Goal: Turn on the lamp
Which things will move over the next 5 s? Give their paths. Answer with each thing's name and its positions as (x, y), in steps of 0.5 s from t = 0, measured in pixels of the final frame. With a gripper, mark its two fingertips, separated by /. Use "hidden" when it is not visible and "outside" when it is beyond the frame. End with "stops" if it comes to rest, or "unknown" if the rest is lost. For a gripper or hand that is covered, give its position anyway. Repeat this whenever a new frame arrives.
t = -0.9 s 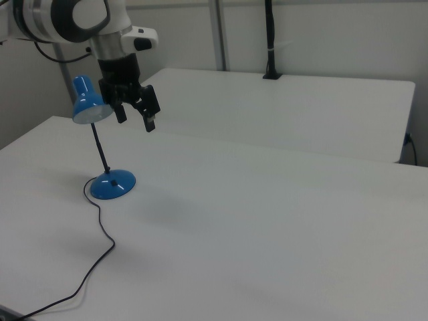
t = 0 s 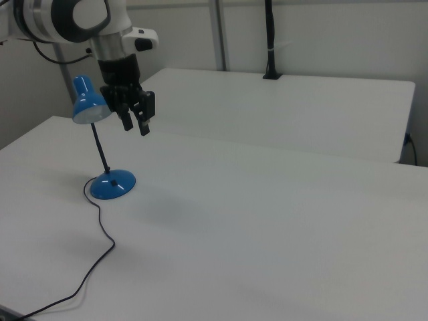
gripper: (146, 134)/(130, 129) (138, 133)/(138, 133) (133, 134)/(133, 134) (124, 160)/(124, 160) (124, 171)/(123, 171) (117, 174)/(117, 174) (116, 177)/(116, 177) stops

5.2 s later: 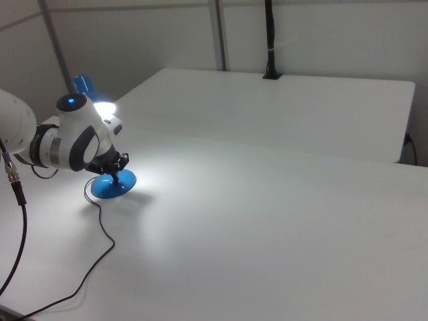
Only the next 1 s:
gripper: (116, 176)/(116, 177) (126, 183)/(125, 183) (145, 176)/(144, 176)

